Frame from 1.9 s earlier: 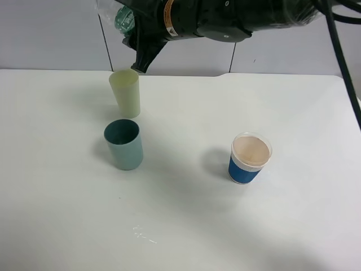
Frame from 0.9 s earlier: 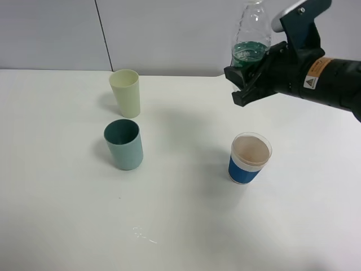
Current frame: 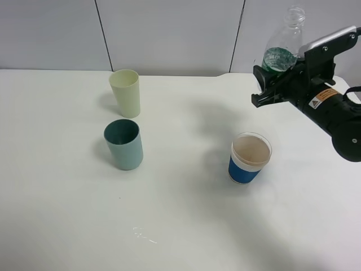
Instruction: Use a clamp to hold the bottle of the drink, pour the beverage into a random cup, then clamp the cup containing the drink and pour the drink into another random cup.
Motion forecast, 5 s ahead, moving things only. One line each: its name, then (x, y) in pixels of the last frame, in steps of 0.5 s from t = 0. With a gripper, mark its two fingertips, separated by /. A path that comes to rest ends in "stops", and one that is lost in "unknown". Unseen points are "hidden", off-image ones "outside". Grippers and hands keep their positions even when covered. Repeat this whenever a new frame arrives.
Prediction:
clear plastic bottle with green label: (281, 54) (274, 64) (259, 75) (245, 85) (246, 89) (247, 90) stops
right gripper: (254, 68)/(292, 64) (251, 77)/(282, 73) (239, 86)/(267, 82) (228, 94)/(253, 90) (229, 98)/(254, 94) (230, 99)/(255, 95) (230, 98)/(256, 94) (228, 98)/(257, 90) (228, 94)/(255, 82) (228, 97)/(259, 83) (230, 89)/(267, 72)

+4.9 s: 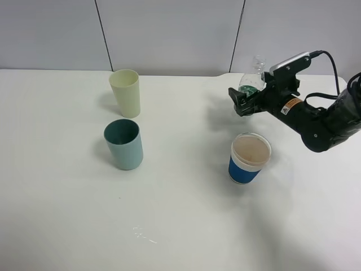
right gripper: (229, 90)/(265, 73) (235, 85)/(272, 69) (252, 75)/(295, 55) (289, 52)/(346, 32) outside outside outside outside outside outside outside

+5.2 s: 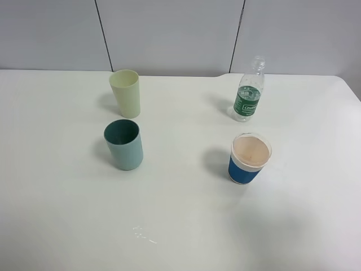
left gripper: outside outside outside (21, 112)/(0, 90) (17, 101)/(0, 80) (58, 108)/(8, 87) (79, 124)/(29, 104) (100, 156)/(59, 131) (118, 171)/(84, 140) (123, 177)/(90, 146) (125, 176)/(93, 148)

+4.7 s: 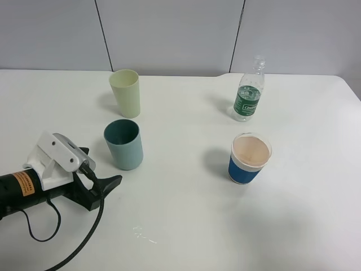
left gripper: (121, 178)/(89, 150) (129, 174)/(96, 147) (136, 170)/(104, 143) (142, 167)/(109, 141) (145, 166)/(112, 140) (148, 165)/(115, 139) (149, 163)/(116, 137) (150, 160)/(117, 134) stops

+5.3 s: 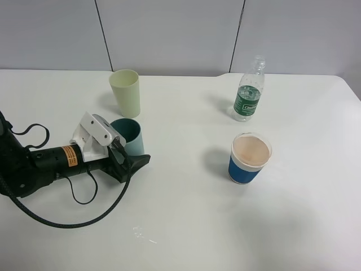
teal cup: (126, 143) (127, 141) (127, 141) (127, 141) (124, 132) (113, 110) (100, 96) (88, 84) (79, 76) (77, 75) (73, 73)
left gripper: (150, 157)/(118, 134) (147, 154)/(120, 136) (147, 154)/(120, 136) (147, 154)/(120, 136) (145, 146)/(118, 128) (136, 124)/(106, 108) (124, 110)/(95, 96) (112, 98)/(85, 85) (102, 91)/(77, 78) (98, 91)/(75, 77) (93, 90)/(71, 75)

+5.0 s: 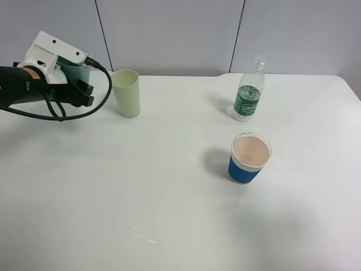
teal cup: (73, 73) (75, 73) (80, 73) (82, 71) (83, 69) (84, 67) (86, 66) (86, 65) (86, 59) stops
left gripper: (92, 90)/(71, 75) (93, 90)/(71, 74) (96, 90)/(76, 74) (96, 89)/(78, 72) (96, 88)/(79, 69) (95, 86)/(80, 67) (97, 87)/(82, 67) (97, 86)/(82, 66) (96, 80)/(82, 59) stops

